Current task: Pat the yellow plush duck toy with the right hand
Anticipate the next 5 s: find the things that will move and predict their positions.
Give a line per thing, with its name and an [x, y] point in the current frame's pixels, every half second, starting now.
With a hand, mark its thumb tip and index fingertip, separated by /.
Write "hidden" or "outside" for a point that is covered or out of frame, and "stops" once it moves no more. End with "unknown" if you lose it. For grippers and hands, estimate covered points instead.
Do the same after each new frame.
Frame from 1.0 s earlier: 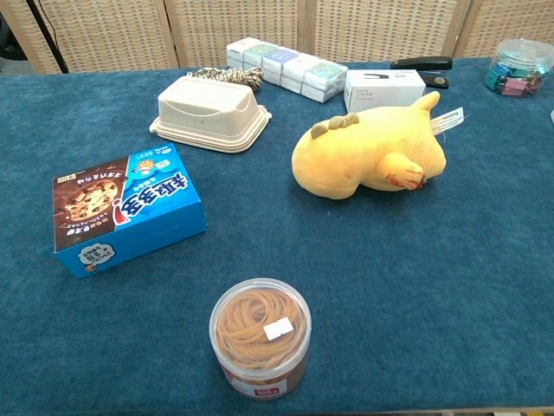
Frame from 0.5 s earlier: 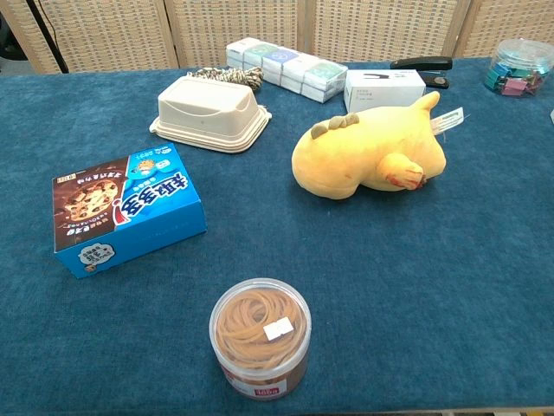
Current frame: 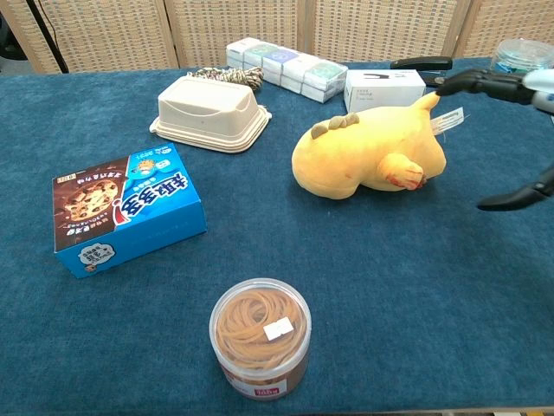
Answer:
yellow plush duck: [370, 151] [370, 151] [370, 151] [369, 151] [371, 152] [374, 148] [370, 149] [370, 150] [378, 152] [381, 149] [372, 151]
five-fingered robot hand: [479, 206]/[437, 93] [320, 197]/[286, 88] [256, 193]/[230, 101] [257, 188]/[231, 99] [277, 179]/[269, 97] [291, 125]/[308, 86] [242, 126]/[266, 83] [202, 155]/[226, 102] [250, 145]/[274, 104] [297, 118]/[319, 91] [247, 125]/[269, 86]

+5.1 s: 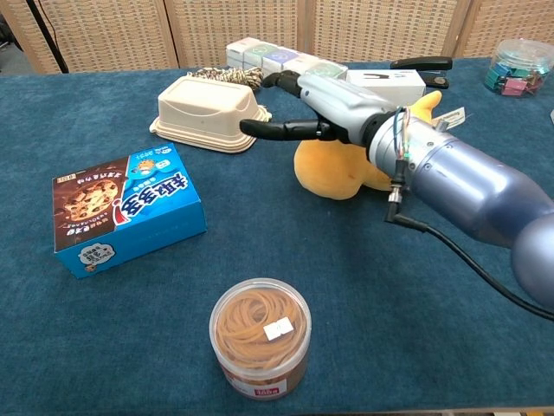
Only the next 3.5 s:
yellow plush duck: [370, 151] [370, 150] [369, 148] [381, 148] [383, 147] [374, 151] stops
five-fingered robot hand: [241, 126]/[262, 85] [223, 158]/[243, 104] [236, 159]/[259, 105] [291, 131]/[314, 99] [306, 116]/[328, 87] [280, 115]/[300, 76] [404, 102]/[407, 33] outside

